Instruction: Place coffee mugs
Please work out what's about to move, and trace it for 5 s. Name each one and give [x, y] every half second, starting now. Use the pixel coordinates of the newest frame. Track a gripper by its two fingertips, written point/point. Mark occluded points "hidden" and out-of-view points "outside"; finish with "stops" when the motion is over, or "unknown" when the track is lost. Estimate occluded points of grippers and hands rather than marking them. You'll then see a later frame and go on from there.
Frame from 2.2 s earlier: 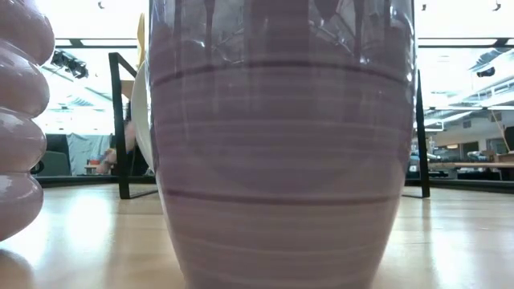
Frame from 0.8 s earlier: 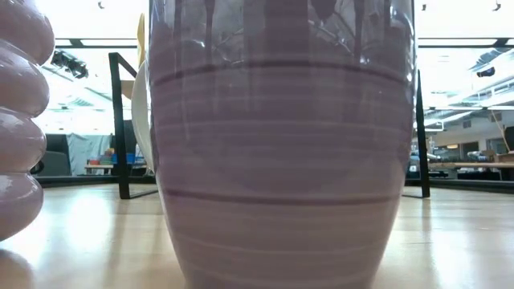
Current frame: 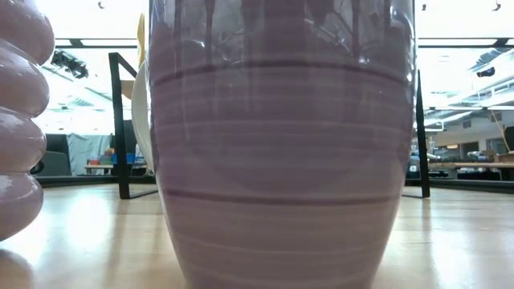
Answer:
green mug with beige base: hidden hidden hidden hidden hidden hidden hidden [474, 16] [426, 22] hidden hidden
right gripper: outside outside outside outside outside outside [511, 18]/[512, 10] [506, 35]/[512, 27] outside outside outside

